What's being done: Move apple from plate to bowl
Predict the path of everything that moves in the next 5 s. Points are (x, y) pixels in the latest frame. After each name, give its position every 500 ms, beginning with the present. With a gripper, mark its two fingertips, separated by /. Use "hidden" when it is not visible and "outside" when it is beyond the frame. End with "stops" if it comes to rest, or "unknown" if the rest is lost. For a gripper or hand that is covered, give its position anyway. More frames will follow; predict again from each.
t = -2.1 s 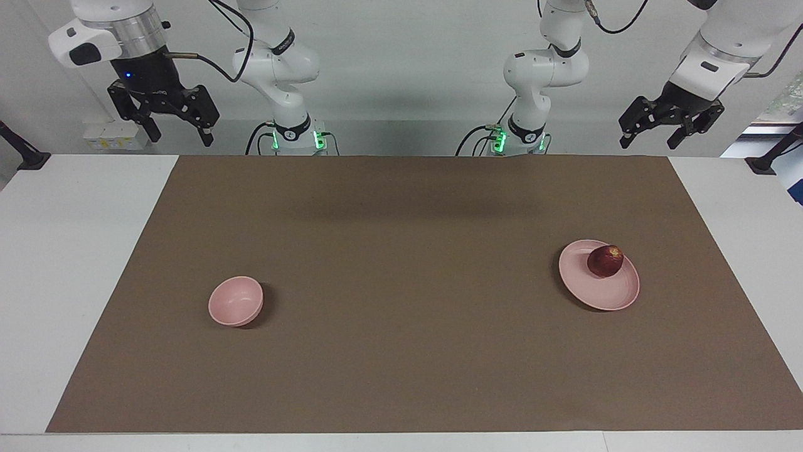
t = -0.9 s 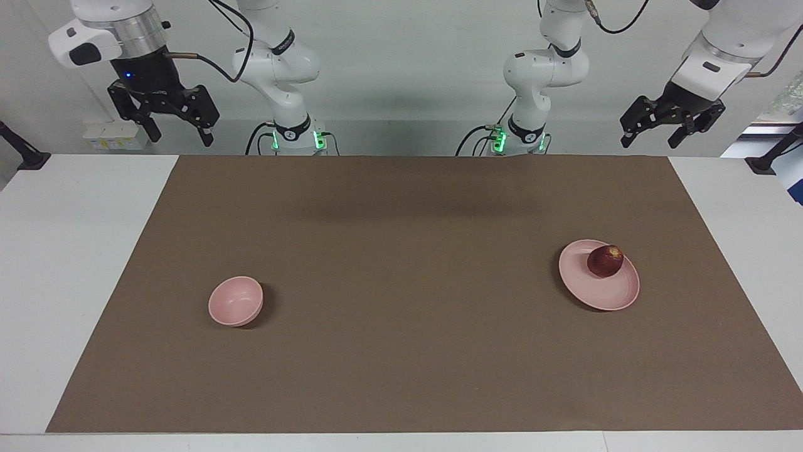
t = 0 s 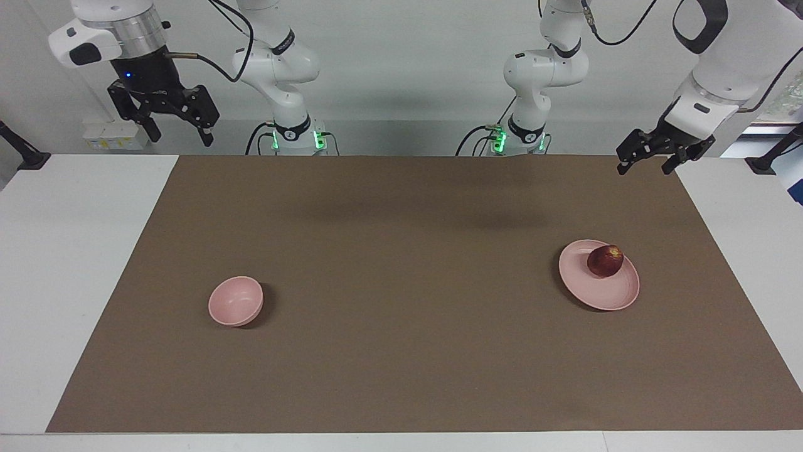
dark red apple: (605, 260) (605, 260) (605, 260) (605, 260) (605, 260) (606, 263) (607, 267) (588, 270) (567, 274) (522, 265) (455, 241)
robot's left gripper: (622, 173)/(664, 172) (610, 209)/(649, 208) (608, 241)/(644, 240) (599, 262)/(632, 261) (590, 264)/(622, 262) (593, 265)/(619, 263) (597, 271)/(624, 268) (575, 275)/(596, 269) (569, 284)/(582, 274) (510, 276)/(522, 263) (450, 248)/(462, 237)
robot's right gripper: (159, 138)/(208, 143) (159, 138)/(208, 143) (162, 135)/(210, 140) (161, 127)/(209, 132) (160, 128)/(208, 133) (155, 132)/(203, 137) (155, 132)/(203, 137) (155, 132)/(203, 137) (161, 132)/(209, 136) (174, 148)/(219, 152) (237, 187)/(270, 184)

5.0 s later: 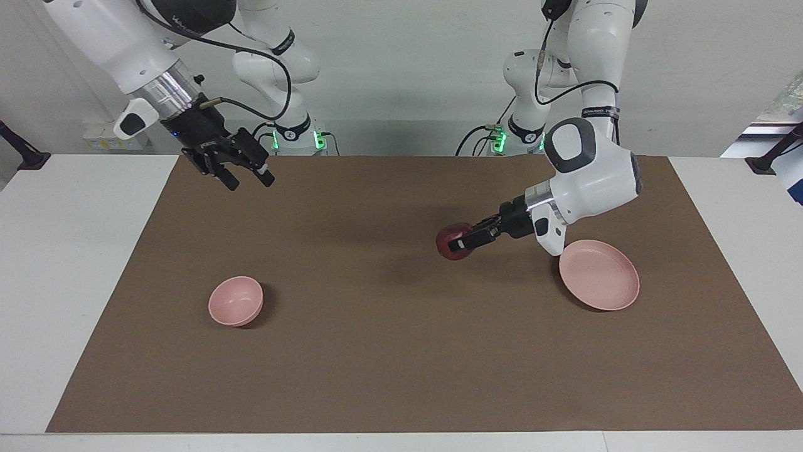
dark red apple: (455, 241) (426, 210) (397, 183) (372, 172) (364, 174) (356, 173) (347, 169) (347, 169) (348, 172) stops
robot's left gripper: (450, 248)/(462, 237) (418, 214)/(430, 201) (392, 192)/(401, 175) (368, 183)/(376, 166) (359, 184)/(367, 167) (353, 183)/(361, 166) (343, 179)/(351, 162) (343, 180)/(352, 163) (341, 178)/(352, 158) (348, 185)/(362, 168) (382, 218)/(399, 203)
robot's right gripper: (237, 187)/(270, 184) (276, 205)/(304, 190) (315, 215)/(333, 191) (337, 202)/(351, 173) (339, 193)/(352, 165) (339, 188)/(351, 160) (342, 185)/(354, 158) (344, 183)/(354, 160) (344, 184)/(355, 162) stops

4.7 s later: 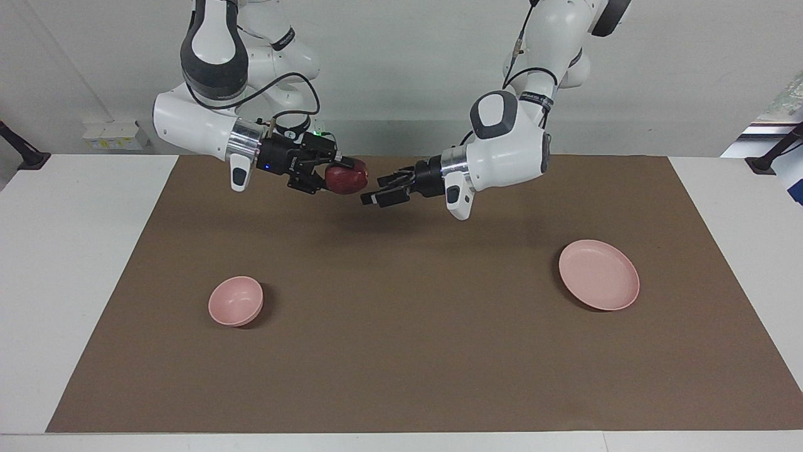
dark red apple: (346, 176) (345, 177) (320, 196) (262, 227) (221, 259) (218, 287) (227, 300) (231, 303) (232, 303) (228, 303) (222, 303)
robot's left gripper: (361, 199)/(376, 183) (398, 230)/(416, 216) (449, 261)/(471, 246) (511, 280)/(537, 267) (579, 260)/(613, 254) (598, 232)/(636, 228) (591, 223)/(631, 220) (606, 197)/(650, 195) (612, 165)/(657, 165) (611, 159)/(656, 159) (609, 155)/(653, 155)
robot's right gripper: (341, 188)/(353, 166) (340, 189)/(352, 168) (312, 205)/(329, 189) (242, 233)/(270, 228) (192, 260)/(228, 261) (197, 284)/(233, 287) (208, 299)/(243, 303) (213, 299)/(248, 303) (217, 299)/(251, 303) (214, 299)/(250, 303) (206, 294)/(246, 300)

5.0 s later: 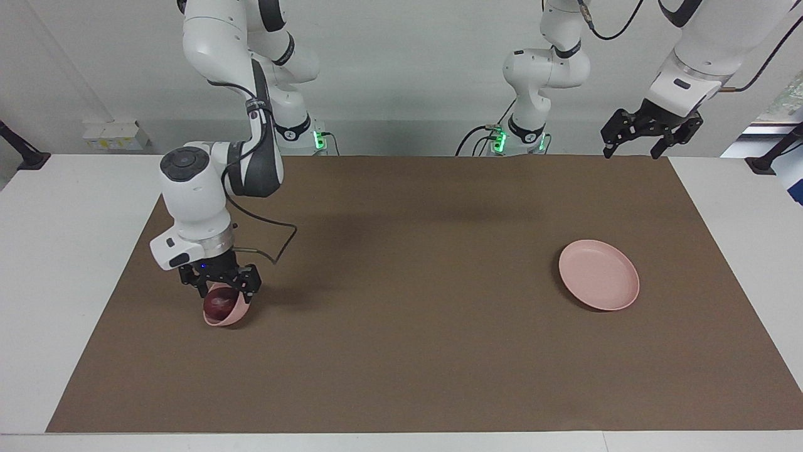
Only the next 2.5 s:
robot's right gripper: (206, 294)/(246, 300) (193, 268)/(236, 274) (177, 201)/(221, 209) (183, 168)/(227, 176) (184, 139)/(229, 146) (186, 139)/(231, 145)

